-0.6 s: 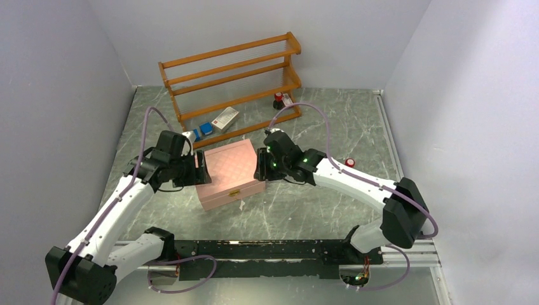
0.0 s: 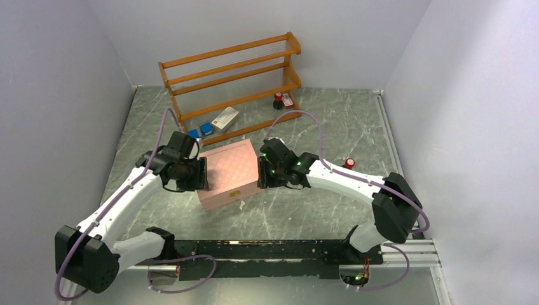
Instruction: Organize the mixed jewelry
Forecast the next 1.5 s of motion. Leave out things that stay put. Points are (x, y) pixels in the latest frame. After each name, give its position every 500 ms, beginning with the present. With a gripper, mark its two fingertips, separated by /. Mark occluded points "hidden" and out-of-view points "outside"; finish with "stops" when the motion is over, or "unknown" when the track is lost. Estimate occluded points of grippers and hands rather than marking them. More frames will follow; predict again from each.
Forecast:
robot's right gripper: (259, 185)/(268, 184) (255, 179)/(266, 177) (253, 174)/(262, 173) (255, 172)/(267, 170)

